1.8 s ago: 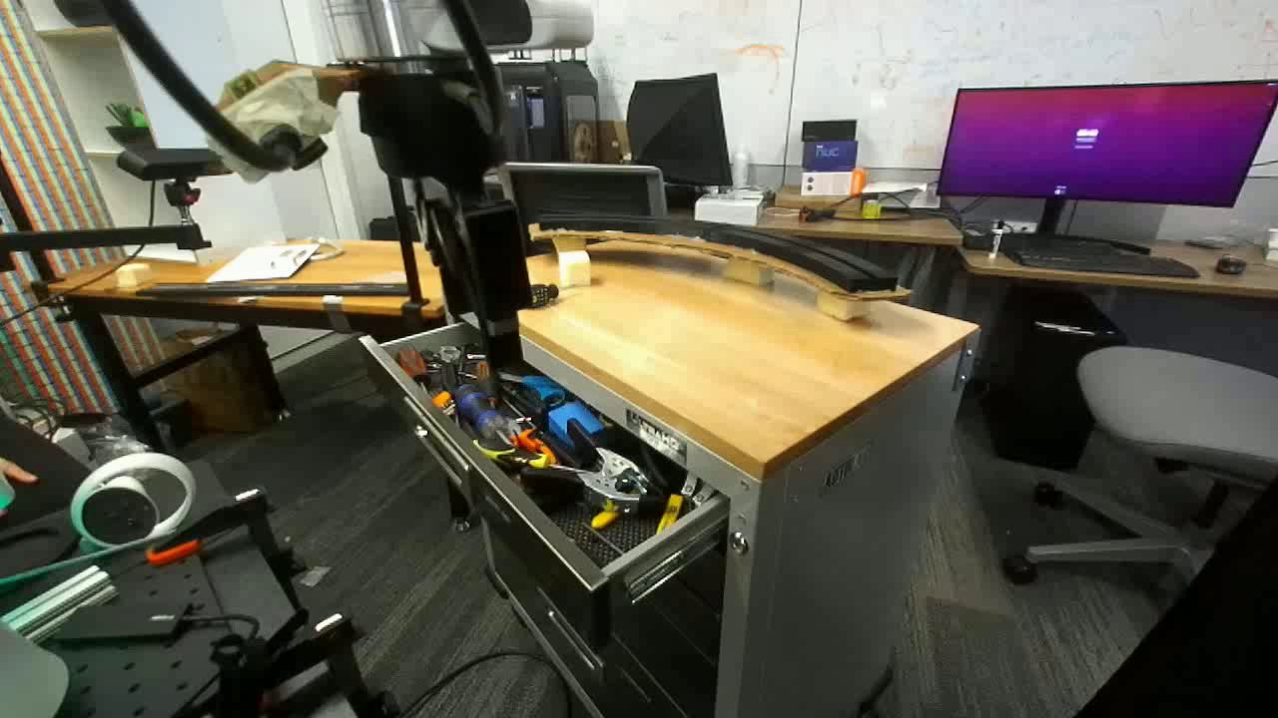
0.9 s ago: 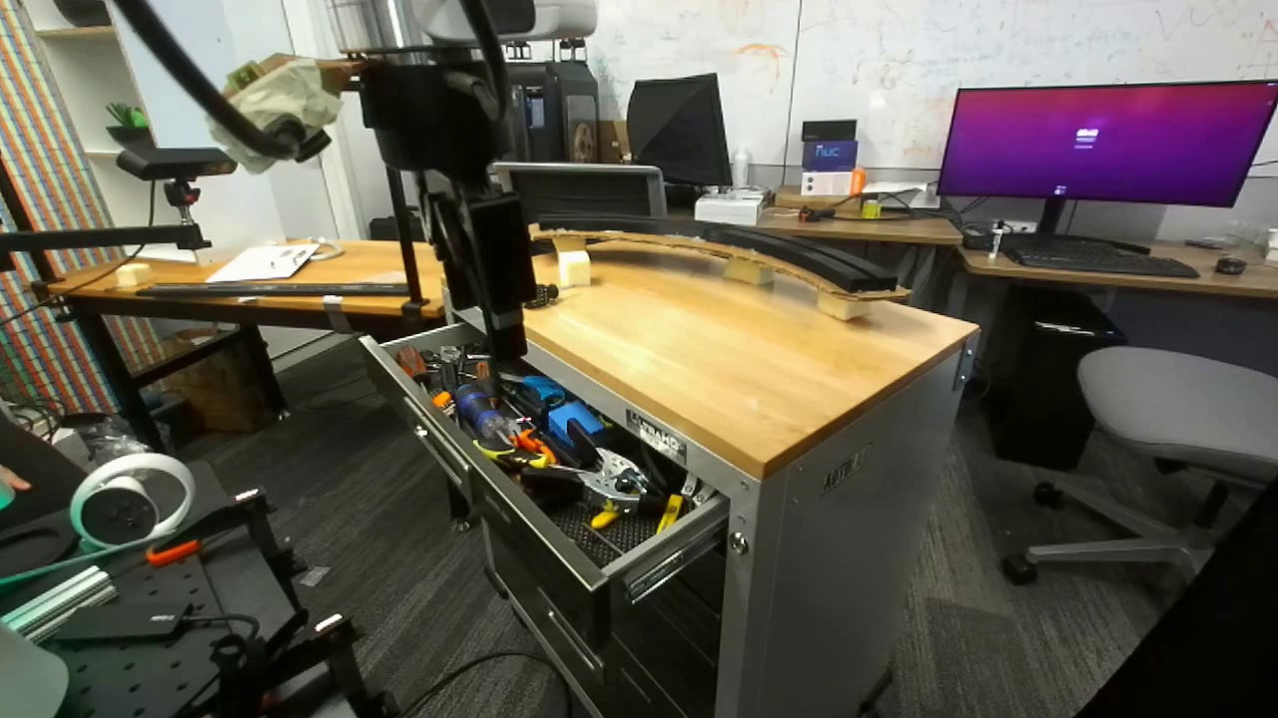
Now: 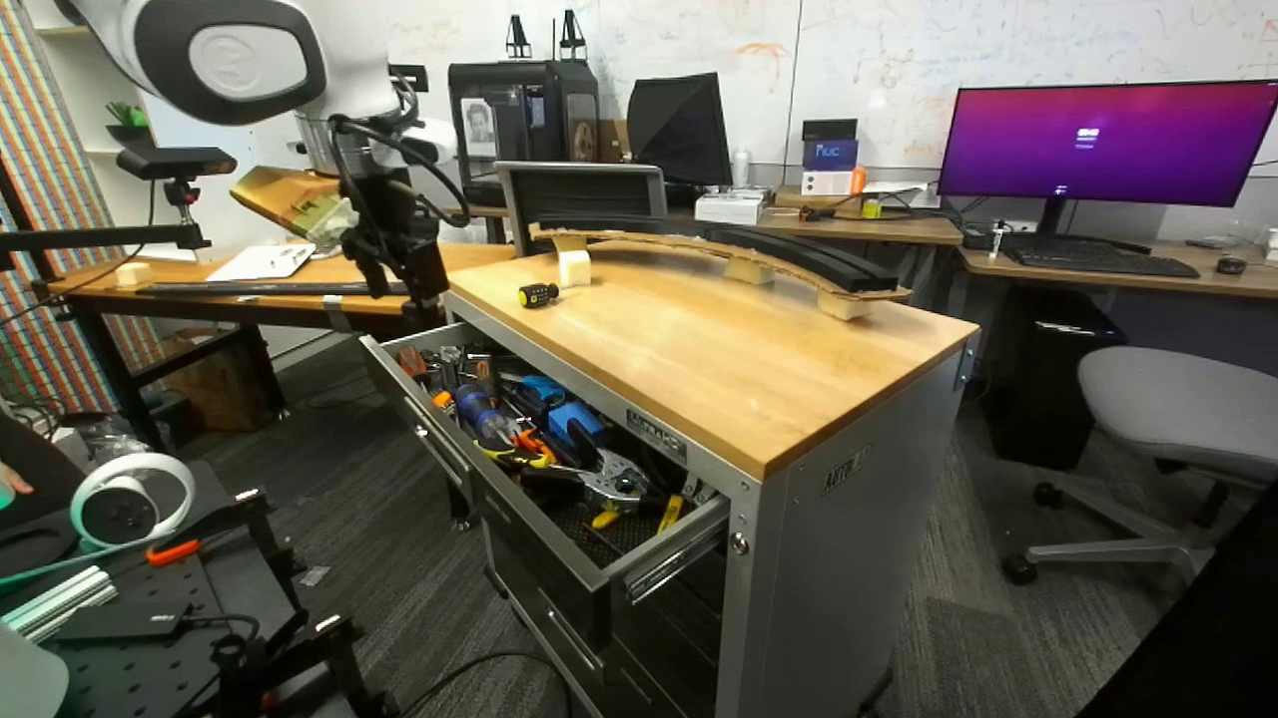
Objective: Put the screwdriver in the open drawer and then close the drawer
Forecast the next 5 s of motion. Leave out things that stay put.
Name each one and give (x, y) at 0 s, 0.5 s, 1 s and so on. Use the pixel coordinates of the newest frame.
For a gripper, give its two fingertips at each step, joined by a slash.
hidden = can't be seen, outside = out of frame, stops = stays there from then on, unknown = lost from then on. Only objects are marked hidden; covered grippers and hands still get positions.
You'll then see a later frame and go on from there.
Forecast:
gripper: (432, 322)/(385, 299) (415, 327)/(368, 308) (444, 276)/(395, 267) (545, 222)/(493, 231) (508, 259)/(465, 263) (532, 254)/(493, 262) (552, 271)/(518, 280) (553, 280)/(541, 284) (552, 280)/(547, 281) (547, 279)/(542, 281) (544, 286)/(538, 288)

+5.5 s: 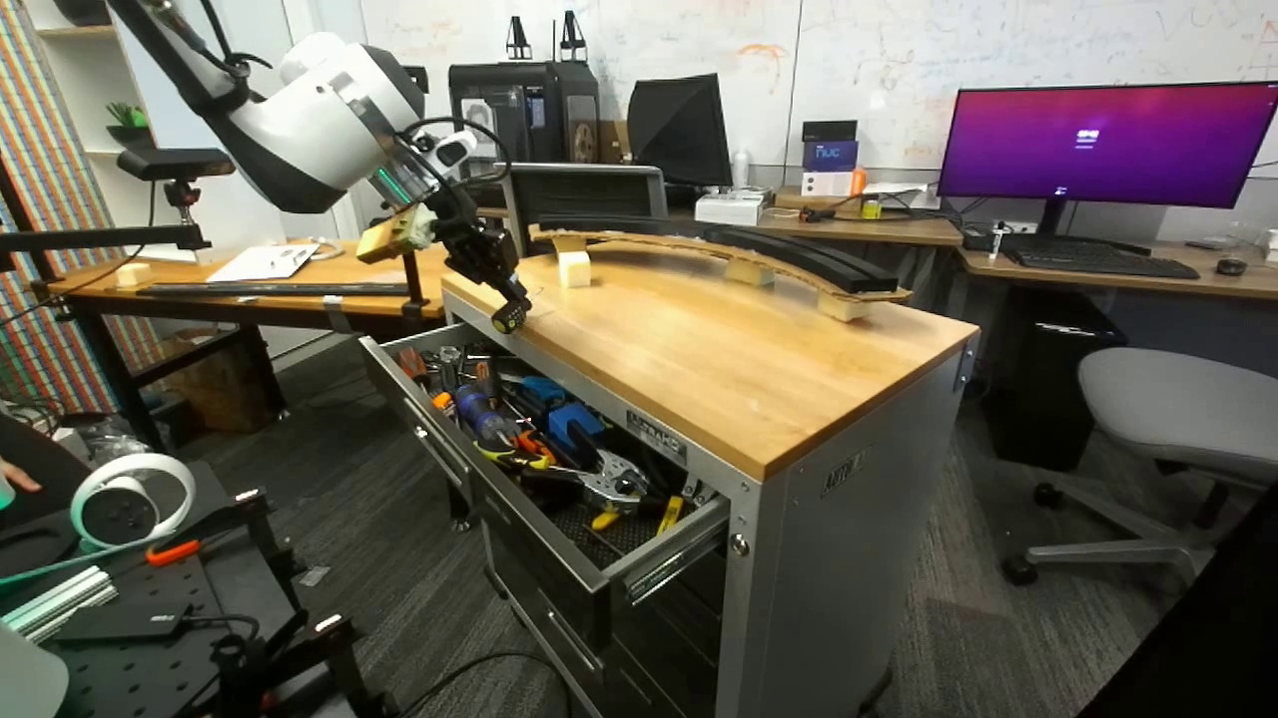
black and yellow stubby screwdriver: (511, 315) (481, 367) (475, 369) (481, 367) (487, 366) hidden hidden hidden hidden hidden hidden
wide metal tool drawer: (543, 451) (543, 451) (543, 451) (551, 449) (558, 447) (570, 440) (588, 433) stops
gripper: (523, 297)/(517, 299) (442, 338)/(411, 340) (389, 323)/(338, 332) (372, 395)/(329, 404) (400, 401)/(390, 402) (437, 387)/(437, 387) (476, 375)/(476, 375) (483, 375)/(477, 372) (474, 335)/(454, 330) (438, 358)/(410, 361) (398, 383)/(365, 396)

